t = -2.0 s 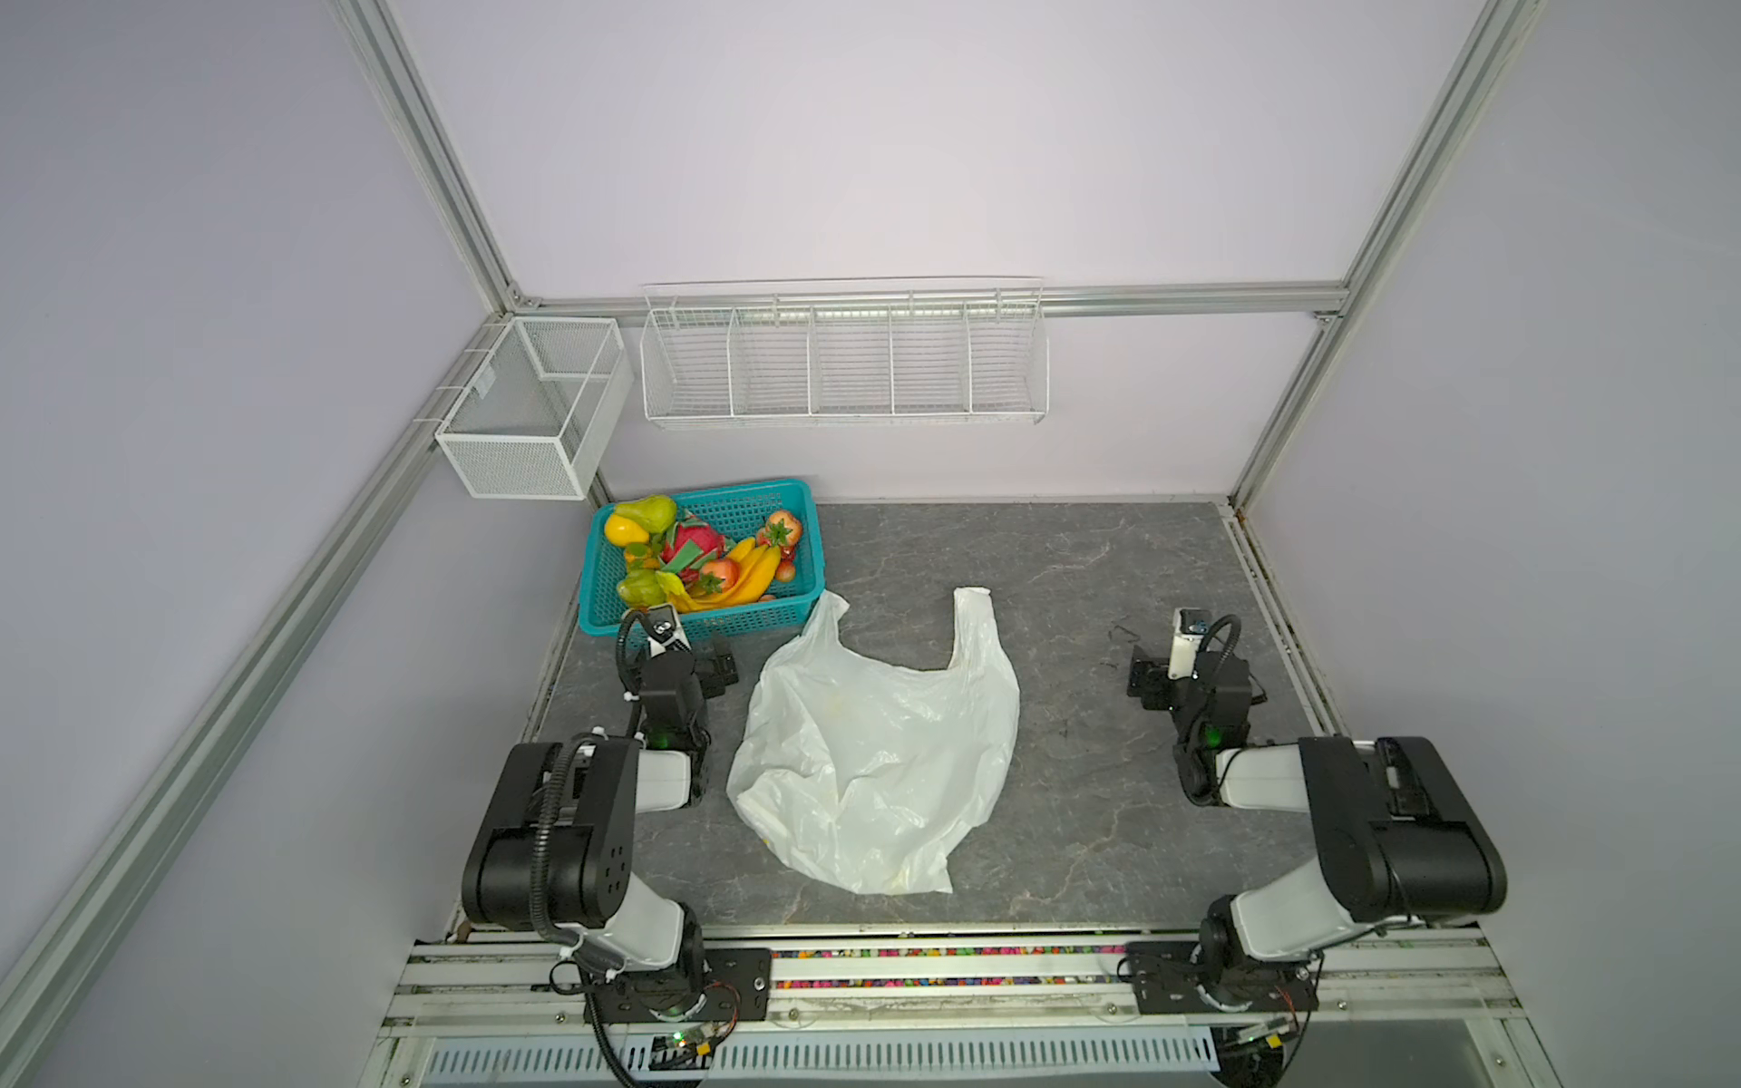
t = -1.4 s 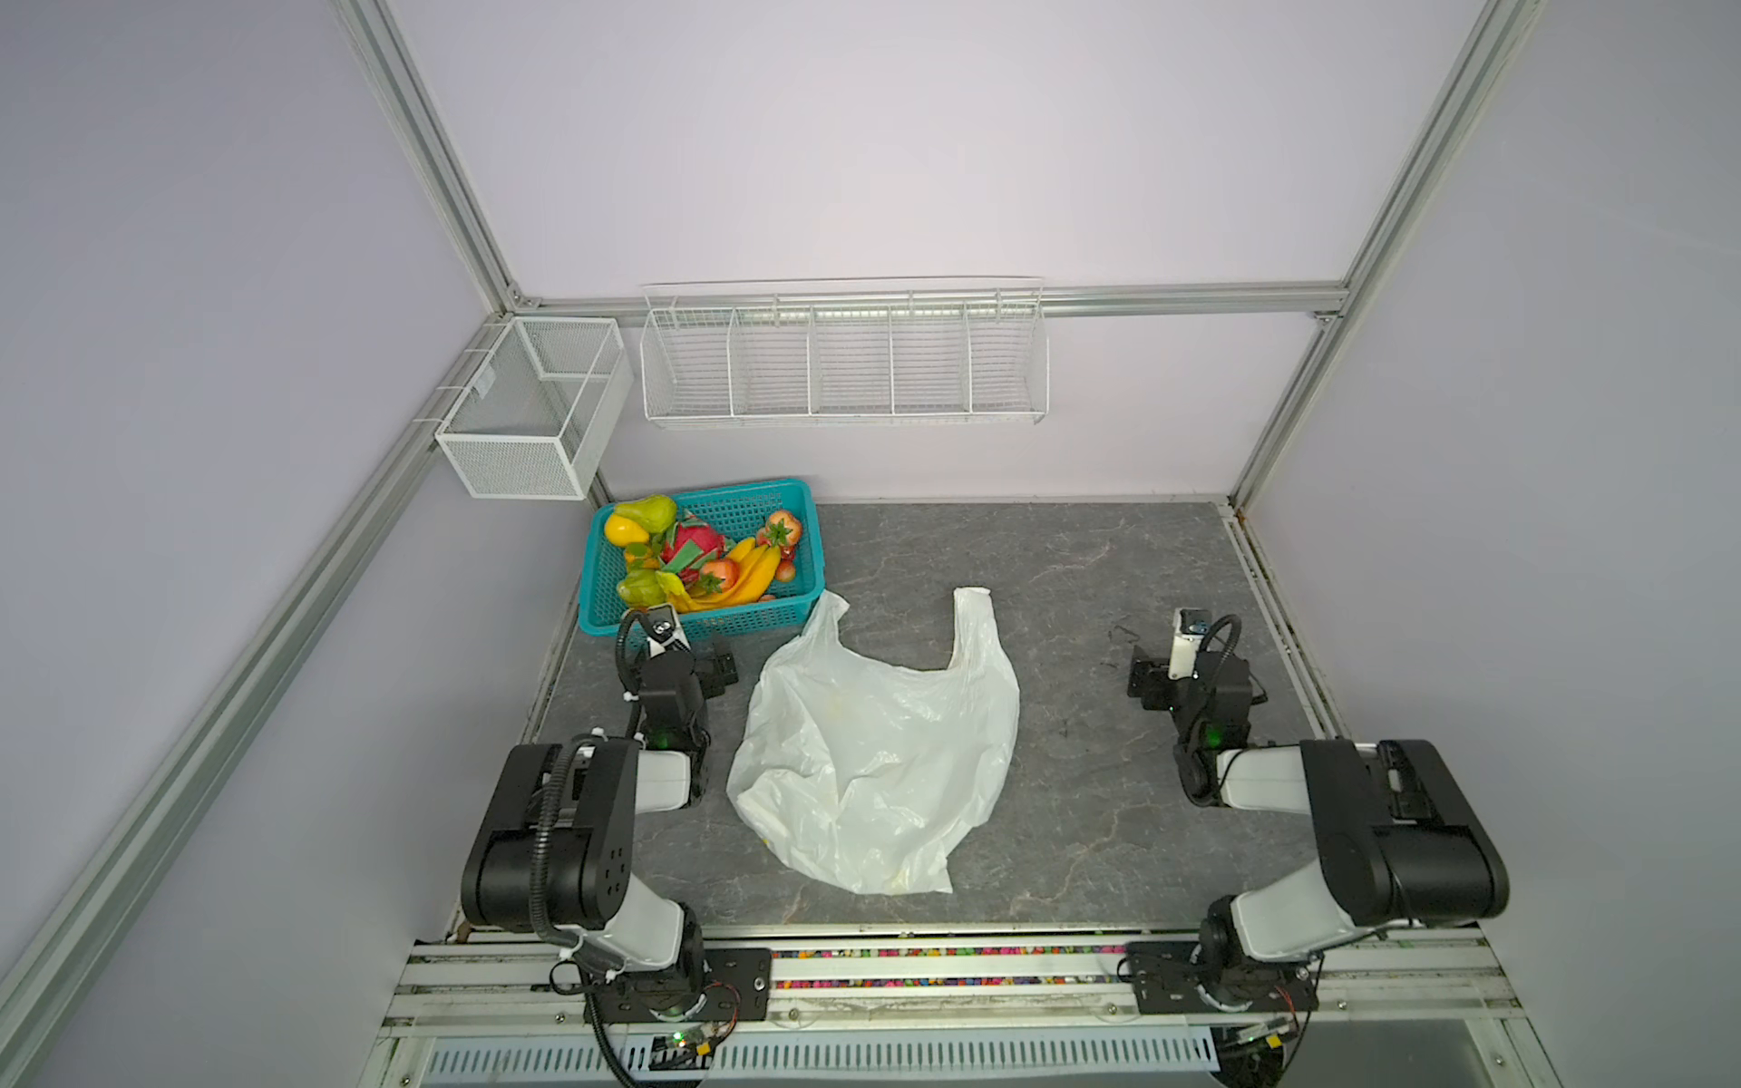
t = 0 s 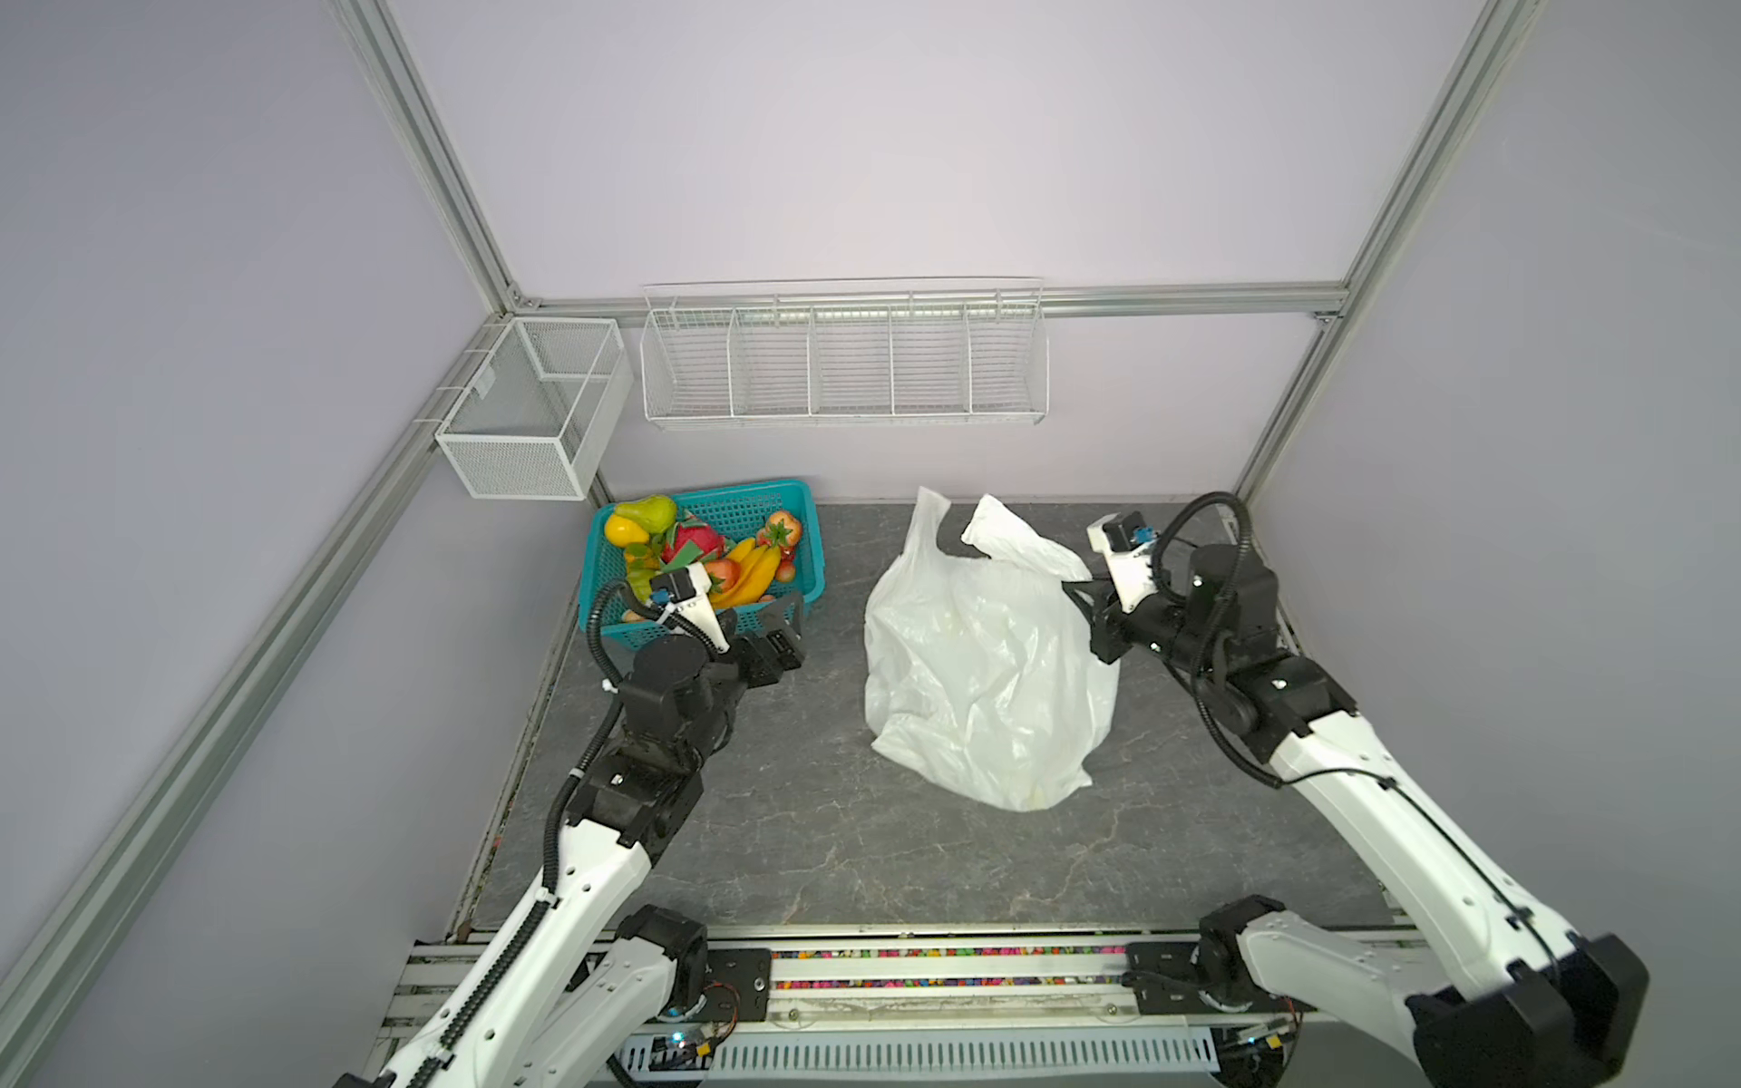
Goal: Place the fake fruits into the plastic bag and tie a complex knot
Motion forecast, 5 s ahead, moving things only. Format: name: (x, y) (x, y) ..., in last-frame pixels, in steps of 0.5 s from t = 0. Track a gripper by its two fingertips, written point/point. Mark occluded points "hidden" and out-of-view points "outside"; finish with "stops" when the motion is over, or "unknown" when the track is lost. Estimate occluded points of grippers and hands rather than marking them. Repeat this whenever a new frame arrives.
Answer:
white plastic bag: (987, 664) (988, 667) (989, 670) (988, 670) (988, 657) (1015, 631) (979, 631) (968, 630) (966, 625) (1019, 628) (1055, 666)
robot's left gripper: (736, 611)/(796, 595) (832, 543)/(893, 580) (897, 551)/(933, 606) (943, 542)/(968, 592) (1009, 561)/(1009, 562) (974, 496)/(975, 496) (965, 508)/(966, 507) (961, 508)/(961, 508) (955, 512)/(956, 511) (900, 563)/(901, 563) (882, 649)/(926, 662)
robot's right gripper: (1063, 582)/(1065, 580) (1048, 540)/(1049, 540) (1052, 560)/(1052, 559) (1040, 568)/(1040, 567) (1024, 544)/(1028, 526) (1062, 527)/(1118, 508) (980, 636)/(1019, 611) (946, 632)/(986, 611) (959, 626)/(975, 620) (1094, 594)/(1095, 594) (1055, 619)/(1056, 618)

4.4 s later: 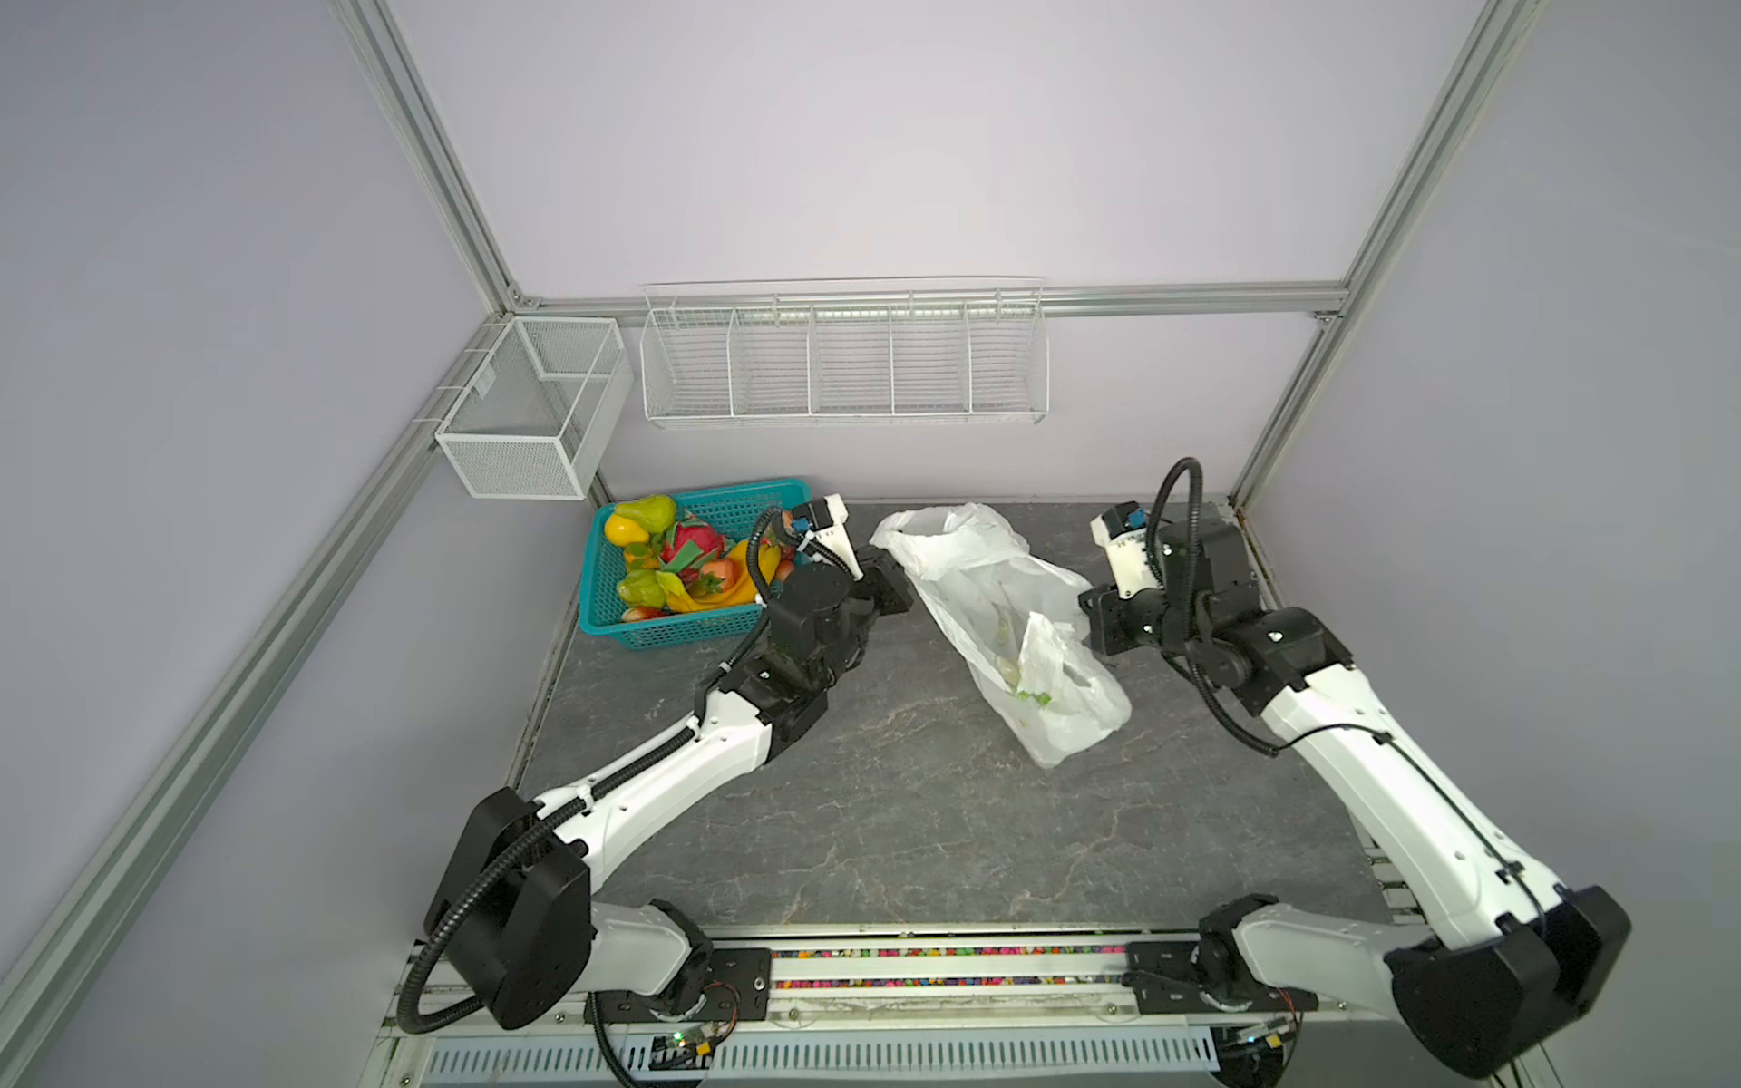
white plastic bag: (1015, 623) (1051, 661) (1052, 668) (1055, 676) (1055, 674) (1055, 670) (1051, 668) (1044, 665) (1039, 664) stops
robot's left gripper: (902, 541)/(902, 541) (881, 651)/(919, 658) (899, 616)/(949, 648) (946, 640)/(947, 641) (975, 627)/(976, 627) (944, 621)/(945, 621) (903, 615)/(949, 623) (827, 579)/(872, 570) (725, 583)/(776, 562) (647, 580)/(701, 556) (654, 591)/(685, 577)
robot's right gripper: (1081, 600)/(1083, 600) (1059, 616)/(1060, 616) (1042, 631)/(1043, 631) (1045, 629)/(1050, 626) (1031, 649)/(1072, 626) (1079, 641)/(1088, 636) (1072, 635)/(1073, 635) (1066, 627)/(1067, 627) stops

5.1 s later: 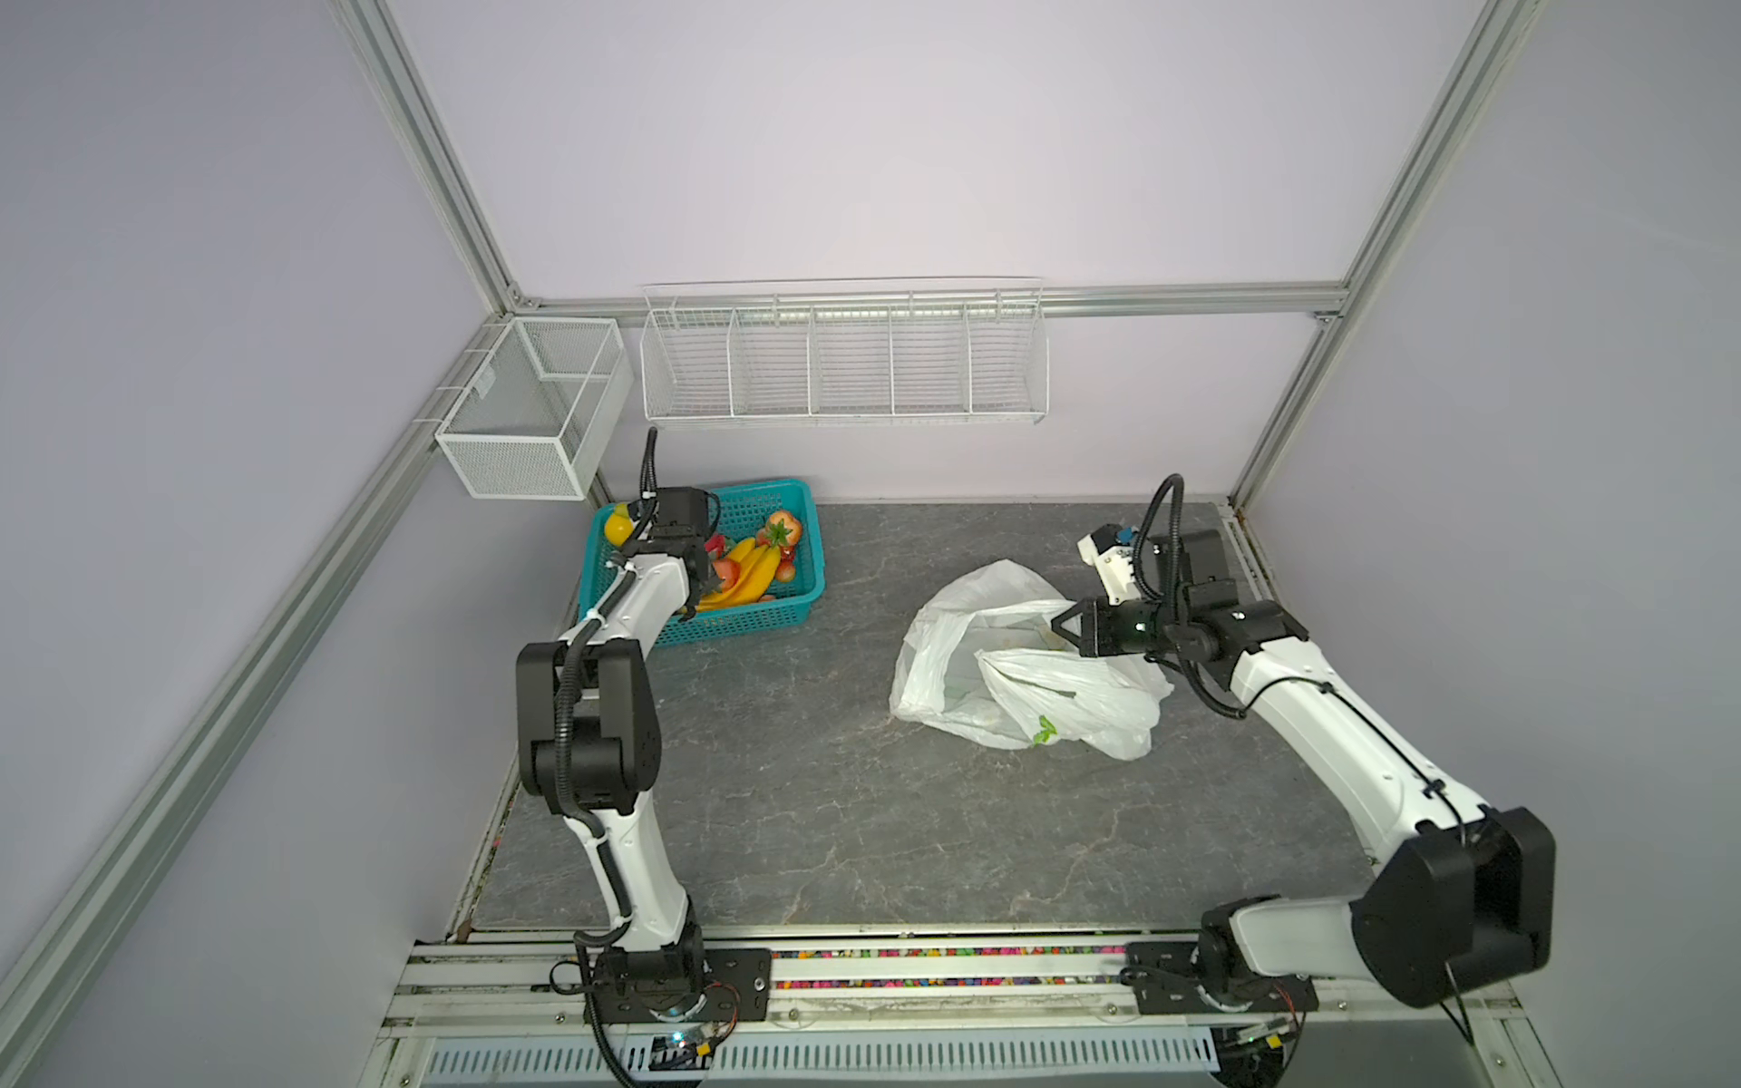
yellow banana bunch: (729, 579) (728, 580) (724, 582) (691, 582) (675, 568) (762, 605) (822, 628) (864, 642) (906, 656) (939, 645) (979, 672)
green pear: hidden hidden (650, 514) (653, 506) hidden (685, 522) stops
robot's left gripper: (656, 591)/(684, 579) (665, 583)/(675, 579) (657, 556)/(662, 555) (635, 538)/(639, 538) (606, 516)/(611, 516) (682, 552)/(688, 551) (701, 647)/(707, 647) (819, 655)/(823, 656) (823, 614)/(828, 614) (861, 599)/(865, 599) (907, 615)/(912, 615)
robot's right gripper: (1052, 625)/(1054, 625) (1048, 628)/(1050, 628) (1046, 630)/(1048, 630) (1045, 633)/(1047, 633) (1045, 634)/(1047, 634) (1052, 616)/(1053, 616) (1061, 597)/(1063, 597) (1057, 600)/(1058, 600) (1028, 626)/(1030, 626) (995, 644)/(997, 643) (977, 636)/(979, 636)

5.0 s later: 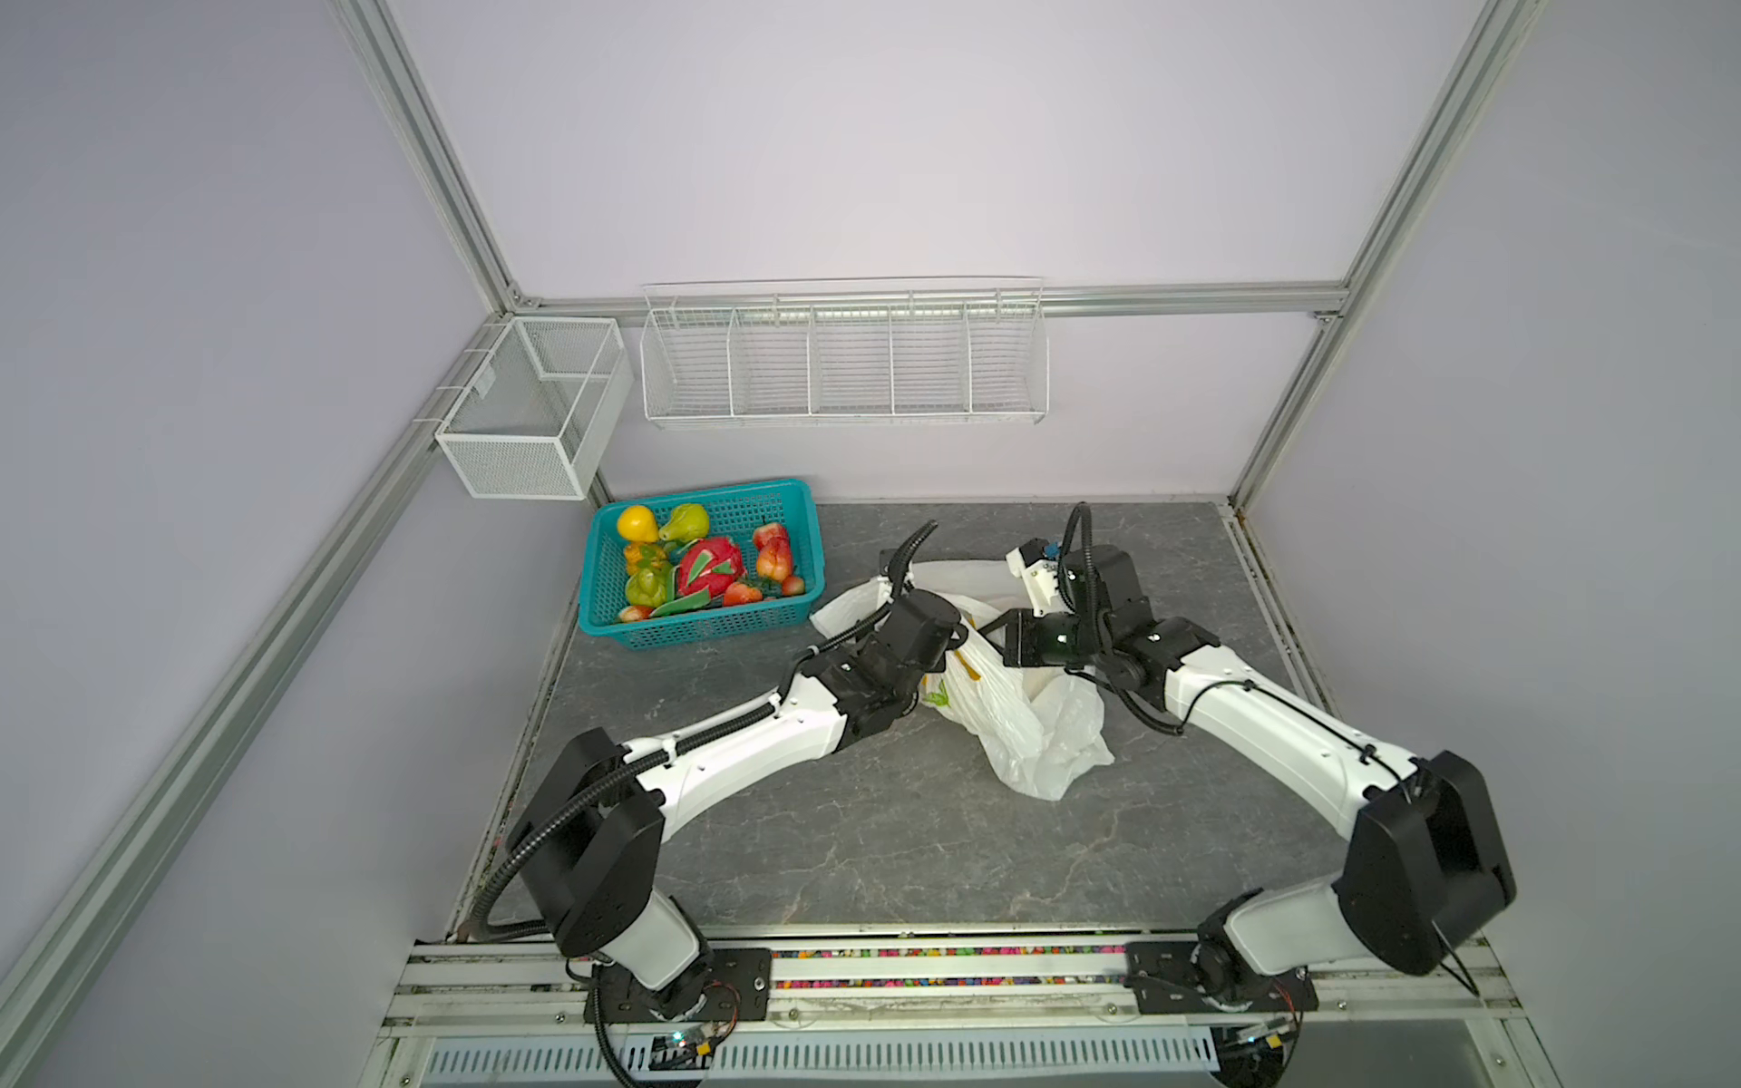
white plastic bag: (996, 669) (1003, 672) (1020, 672) (1020, 672) (1021, 671) (1023, 669) (1032, 667) (1050, 658) (1048, 667) stops
yellow banana bunch: (979, 672) (978, 698) (973, 696) (971, 694) (972, 693) (974, 688) (989, 693) (1026, 704) stops
robot's left gripper: (907, 615)/(912, 615) (920, 647)/(944, 647) (896, 662)/(940, 666) (841, 713)/(881, 714) (855, 669)/(898, 670) (886, 630)/(902, 633) (914, 606)/(915, 606) (961, 593)/(962, 593) (895, 634)/(926, 635) (769, 612)/(821, 607) (650, 566)/(685, 537)
robot's right gripper: (977, 636)/(979, 636) (993, 627)/(995, 627) (1018, 627)/(1019, 627) (1018, 626)/(1020, 627) (1019, 626)/(1021, 626) (1022, 627)/(1024, 627) (1057, 622)/(1059, 622) (1120, 606)/(1123, 605) (1094, 618)/(1097, 618) (1079, 605)/(1081, 605) (1071, 599)/(1073, 599)

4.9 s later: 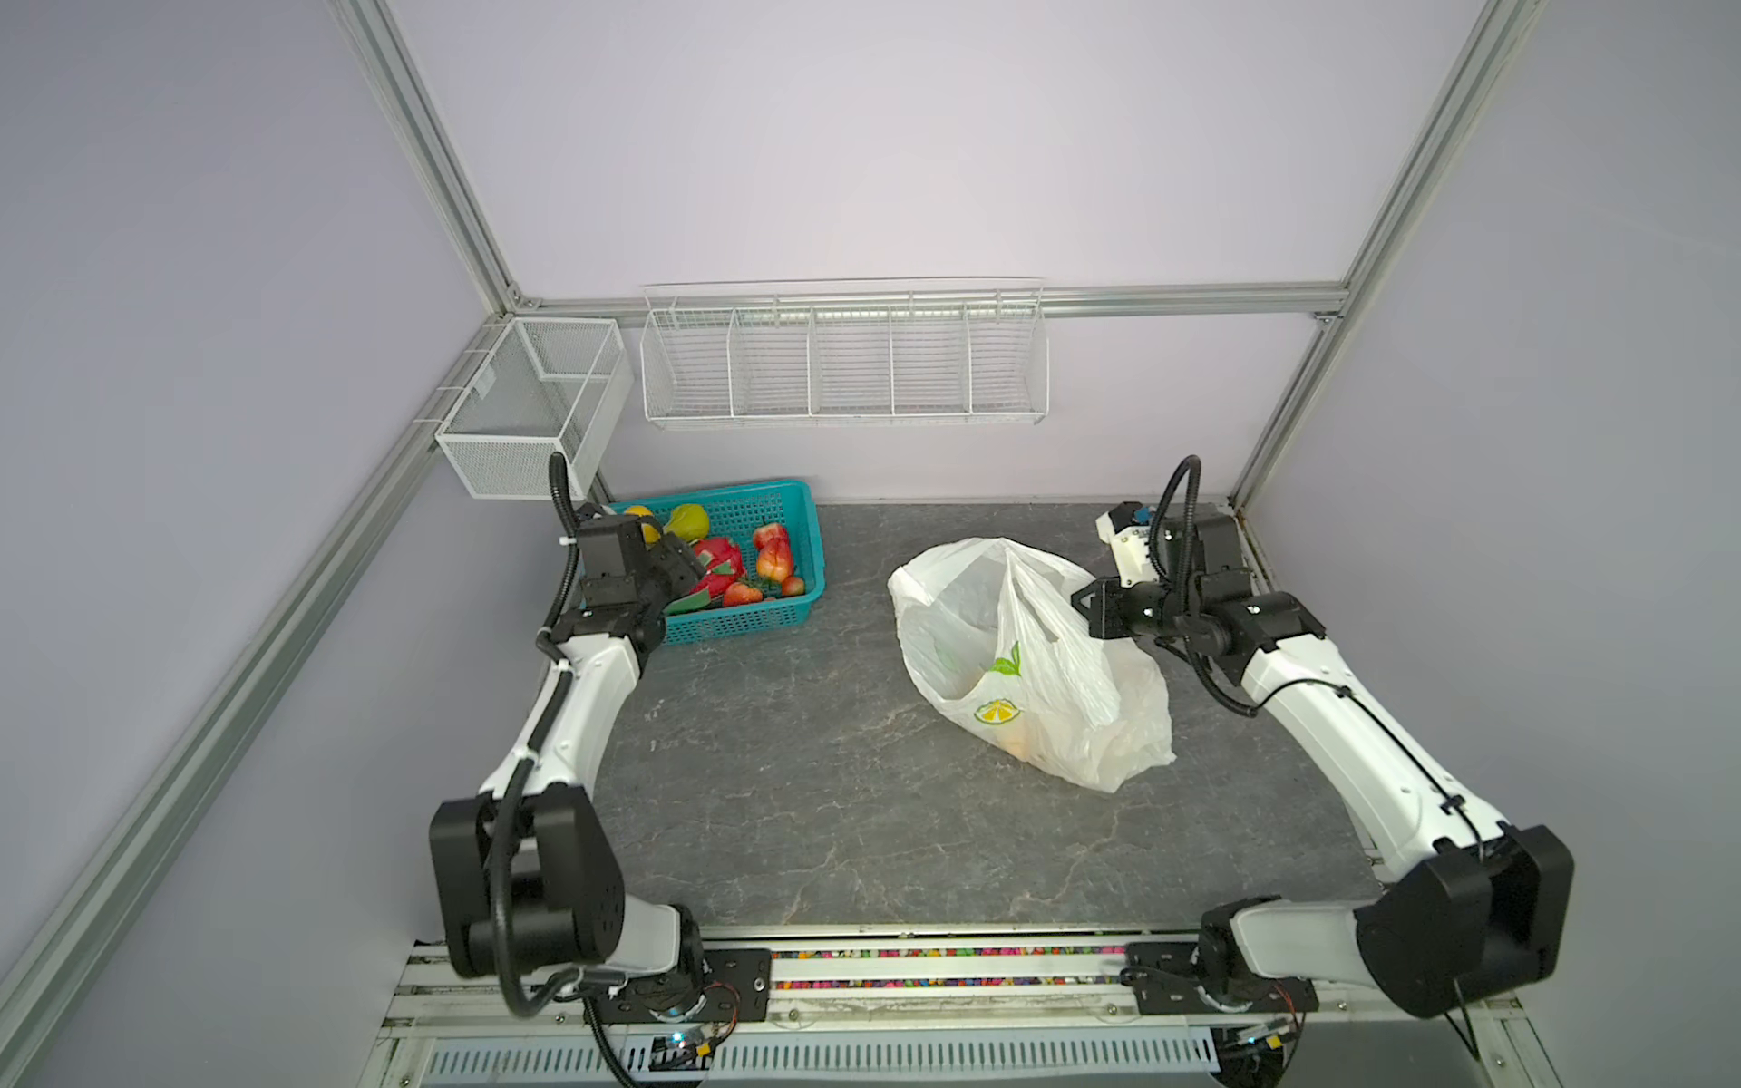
green pear: (685, 522) (685, 522) (685, 522) (685, 522) (685, 522) (685, 522) (707, 527) (770, 563) (865, 676) (941, 649) (994, 654)
robot's left gripper: (648, 578)/(687, 548) (661, 550)/(689, 526) (661, 559)/(689, 535) (667, 543)/(695, 520) (673, 533)/(690, 520) (677, 531)/(686, 524) (694, 524)/(703, 518) (757, 576)/(767, 571) (836, 693)/(847, 693) (923, 652)/(933, 653) (987, 657)/(998, 659)

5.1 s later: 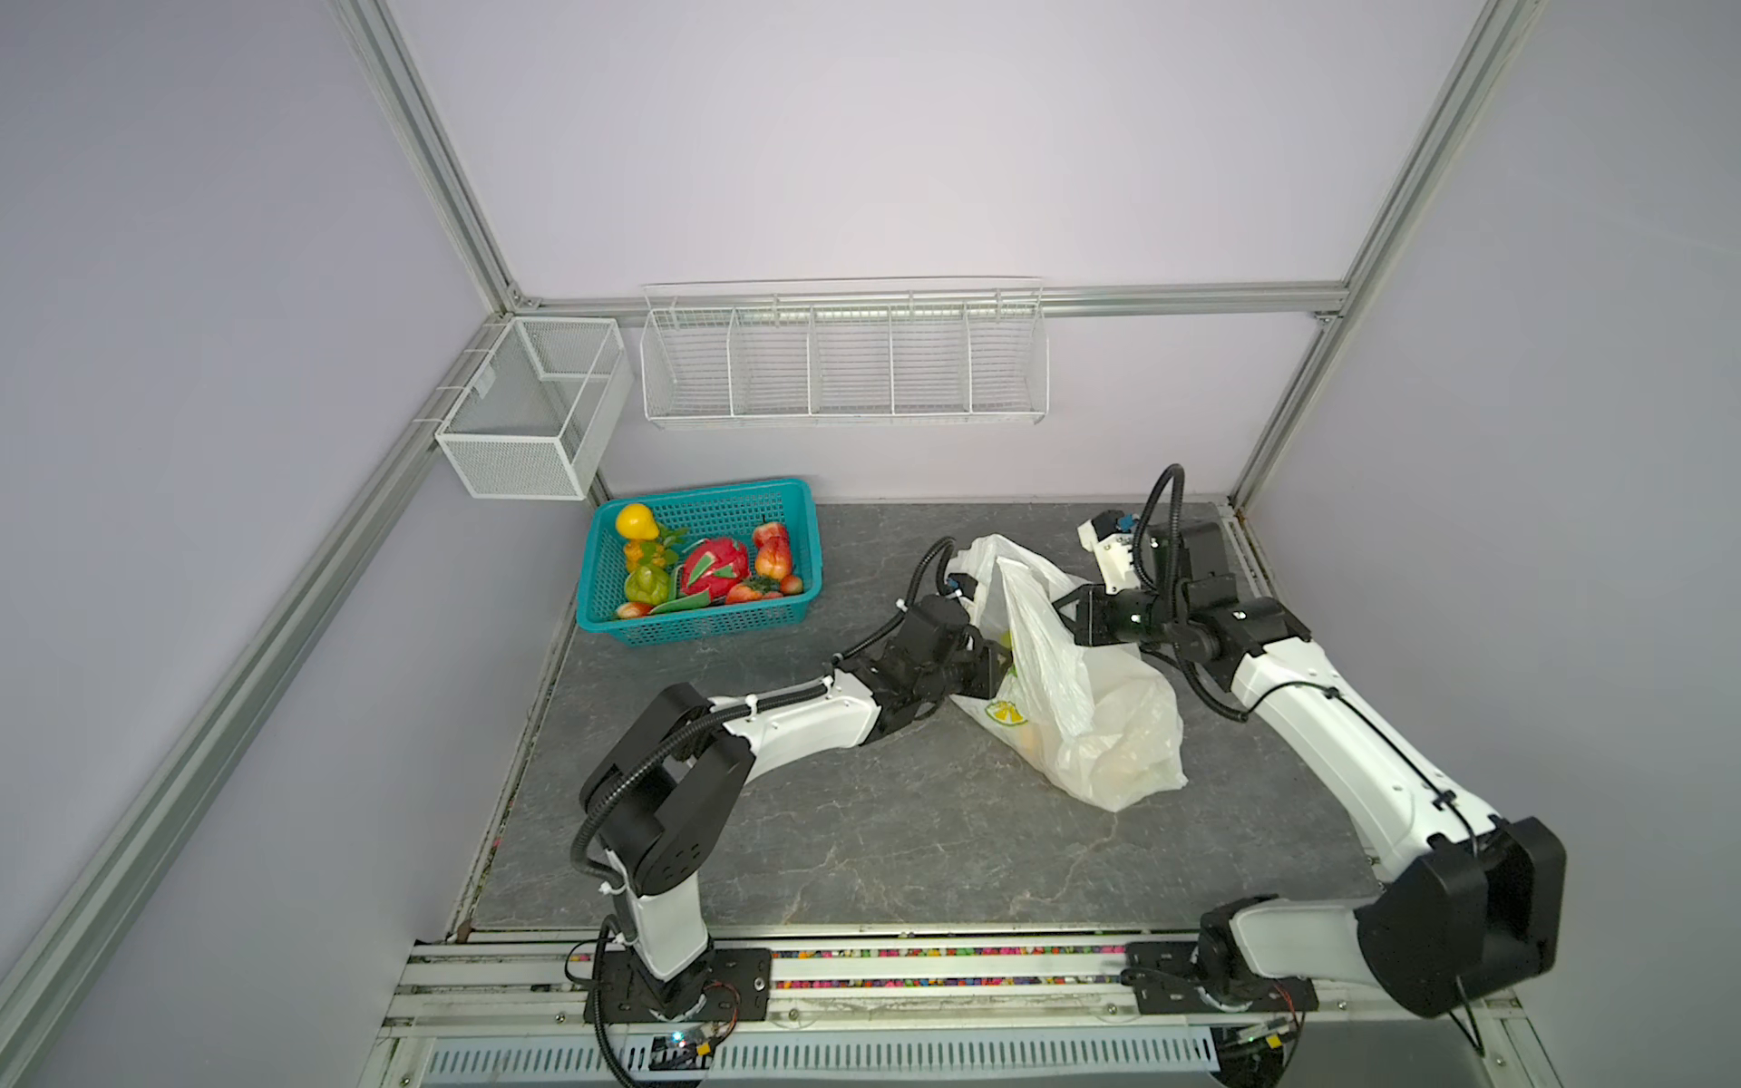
teal fruit basket: (699, 563) (699, 563) (699, 563) (700, 563) (704, 563) (770, 585) (786, 590) stops
robot's left gripper: (994, 655)/(1013, 658) (973, 643)/(1011, 653) (892, 654)/(930, 667) (793, 570)/(836, 567) (812, 578)/(850, 580) (887, 625)/(925, 630) (819, 595)/(860, 597) (797, 624)/(834, 624) (834, 605)/(868, 604) (853, 620)/(885, 620) (855, 628)/(887, 628)

